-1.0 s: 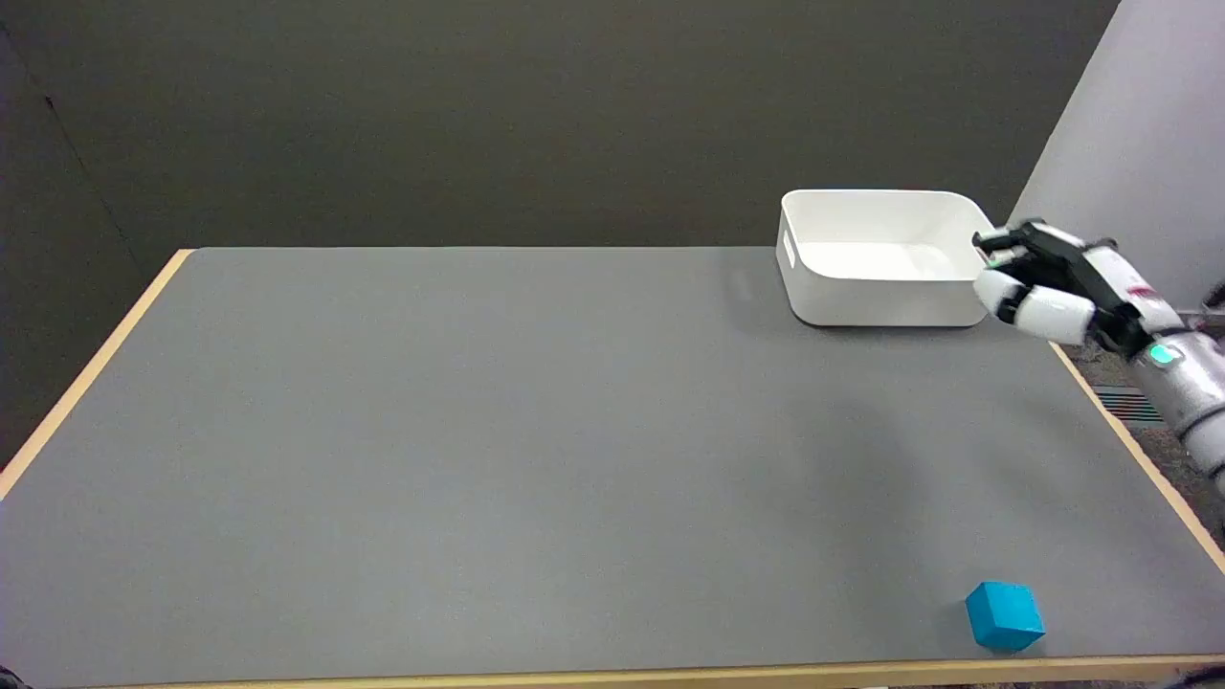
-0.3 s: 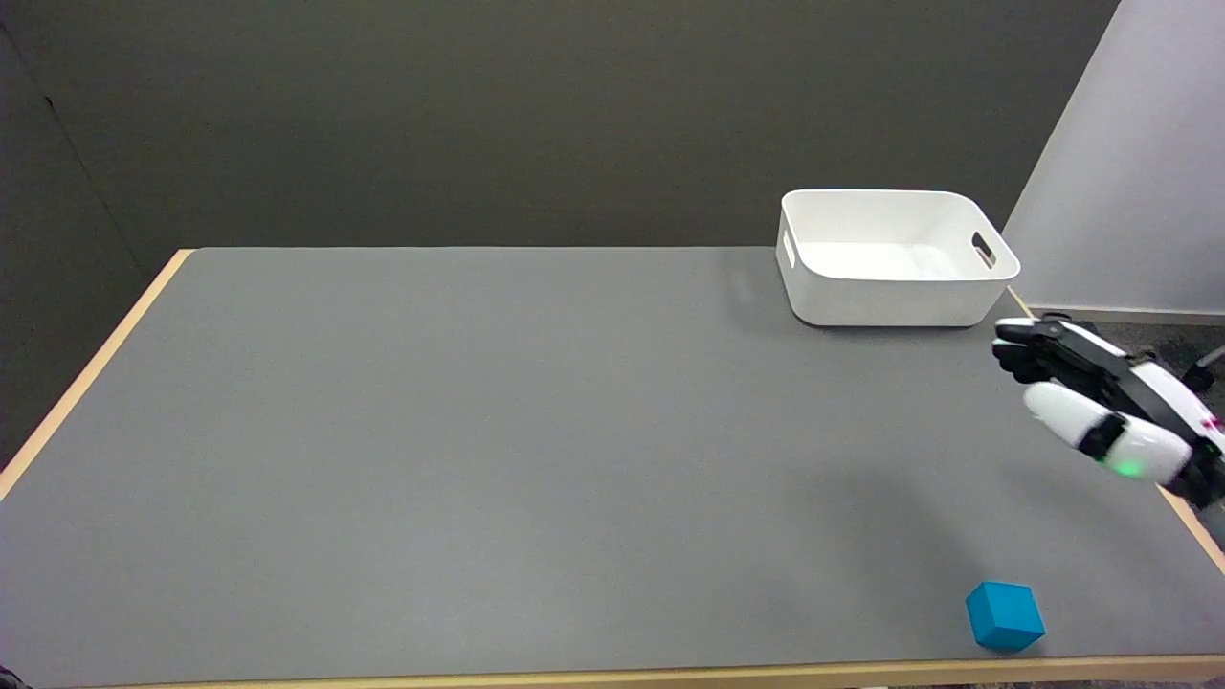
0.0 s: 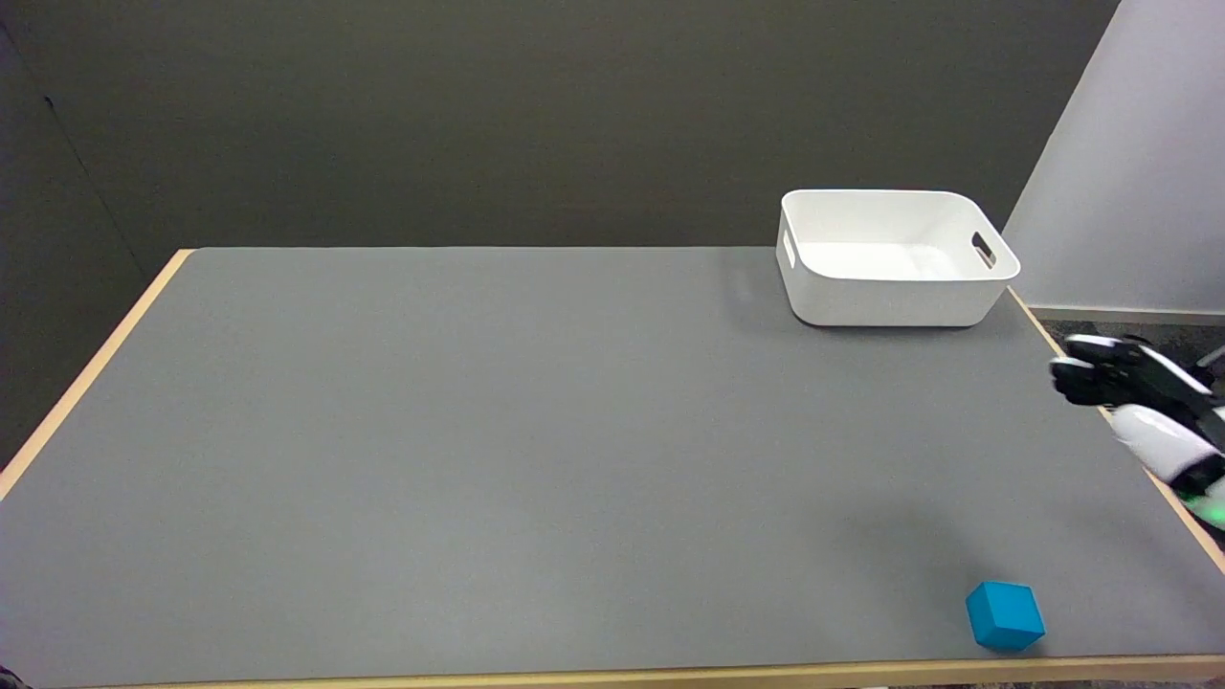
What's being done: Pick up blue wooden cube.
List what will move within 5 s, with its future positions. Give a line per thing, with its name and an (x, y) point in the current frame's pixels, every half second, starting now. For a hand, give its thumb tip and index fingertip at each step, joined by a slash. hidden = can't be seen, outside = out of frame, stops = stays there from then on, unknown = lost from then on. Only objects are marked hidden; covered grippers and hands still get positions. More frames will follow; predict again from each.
white and black robot hand: (1114, 415)/(1068, 343) (1170, 478)/(1127, 383) (1099, 511)/(1074, 406) (1067, 548)/(1051, 438) (1057, 577)/(1039, 457) (1052, 601)/(1031, 475) (1041, 630)/(1014, 505) (1018, 637)/(986, 520) (1011, 630)/(977, 521) (1011, 636)/(978, 529) (1003, 646)/(978, 547)

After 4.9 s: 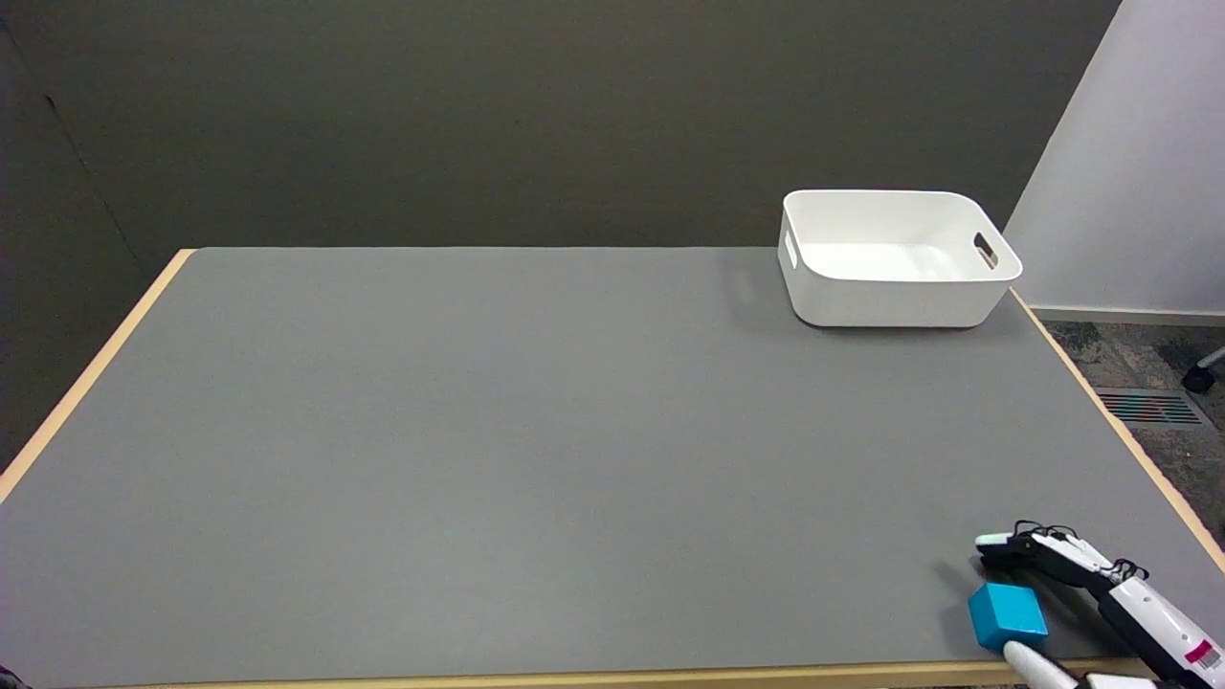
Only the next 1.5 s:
blue wooden cube: (1007, 618) (1001, 607) (998, 563) (988, 449)
white and black robot hand: (1007, 647)/(976, 542) (988, 641)/(986, 568) (981, 595)/(987, 525) (967, 480)/(980, 414)

